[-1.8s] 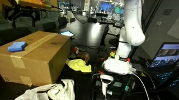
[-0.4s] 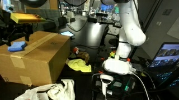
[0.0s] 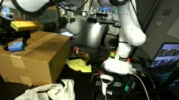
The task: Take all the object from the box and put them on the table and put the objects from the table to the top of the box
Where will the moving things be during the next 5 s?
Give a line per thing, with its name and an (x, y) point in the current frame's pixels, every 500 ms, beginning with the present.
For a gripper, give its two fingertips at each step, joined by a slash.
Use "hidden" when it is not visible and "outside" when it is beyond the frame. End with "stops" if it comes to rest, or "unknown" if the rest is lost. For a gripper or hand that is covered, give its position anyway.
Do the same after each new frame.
blue sponge: (17, 47) (17, 47) (17, 47) (16, 47) (14, 47) (15, 47) (20, 46) (21, 46) (24, 47) stops
gripper: (24, 45)/(7, 50) (22, 44)/(5, 49) (23, 45)/(6, 49) (22, 46)/(5, 50) (21, 47)/(7, 50) (19, 47)/(13, 49) (22, 48)/(20, 48) (23, 48)/(21, 49) (26, 48)/(24, 49) (29, 48)/(20, 51) (32, 47)/(18, 52)

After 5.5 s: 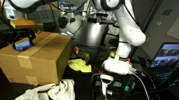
gripper: (31, 44)/(16, 48) (31, 41)/(16, 44) (31, 39)/(17, 42) (29, 42)/(11, 42) (30, 42)/(13, 41) (29, 42)/(13, 41) (31, 44)/(16, 43) (33, 44)/(19, 43) (33, 46)/(21, 45) (31, 46)/(23, 45) (33, 46)/(24, 46)

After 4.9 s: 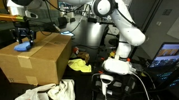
blue sponge: (23, 46) (33, 49) (41, 48) (52, 48) (65, 49) (77, 47) (78, 42) (79, 43) (79, 45) (79, 47) (79, 47)
gripper: (32, 45)/(23, 45) (40, 48)/(30, 48) (46, 47)/(37, 48) (57, 47)/(48, 47) (69, 49)/(61, 48) (82, 48)/(75, 47) (82, 43)/(76, 41) (82, 39)/(78, 37) (81, 37)/(76, 35) (81, 39)/(75, 36) (84, 44)/(77, 42)

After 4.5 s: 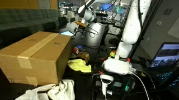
brown plush animal: (83, 56) (83, 56) (83, 56) (83, 56) (83, 56) (84, 56) (84, 55) (84, 53) (85, 50) (81, 40) (71, 31)
gripper: (81, 39)/(75, 36) (85, 44)/(77, 43) (86, 48)/(80, 49) (87, 52)/(81, 54) (87, 54)/(82, 57) (87, 56)/(82, 58) (85, 57)/(83, 58) (84, 56)/(83, 57) (85, 51)/(84, 51) (81, 41)/(79, 42) (70, 31)/(69, 32)

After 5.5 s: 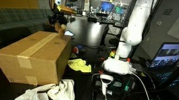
brown plush animal: (58, 28) (52, 32) (52, 35) (51, 39) (51, 42) stops
gripper: (58, 29)/(56, 29) (51, 32)/(47, 32) (57, 32)/(48, 34) (67, 34)/(60, 36) (76, 41)/(71, 44) (79, 50)/(77, 55) (76, 55)/(76, 61) (73, 59)/(72, 65) (73, 64)/(72, 69) (76, 63)/(73, 67) (78, 61)/(75, 65)

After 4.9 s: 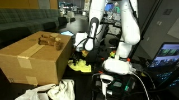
yellow cloth: (79, 66) (79, 66) (79, 66) (80, 66) (80, 65) (82, 61) (83, 53) (84, 45) (82, 36) (75, 25) (62, 16)
gripper: (78, 61)/(75, 65) (78, 62)/(76, 67) (79, 64)/(77, 69) (79, 66)/(77, 70) (77, 66)/(77, 67) (80, 61)/(79, 62) (78, 54)/(78, 55) (81, 43)/(80, 44) (80, 33)/(80, 33) (74, 20)/(73, 20) (59, 9)/(58, 9)

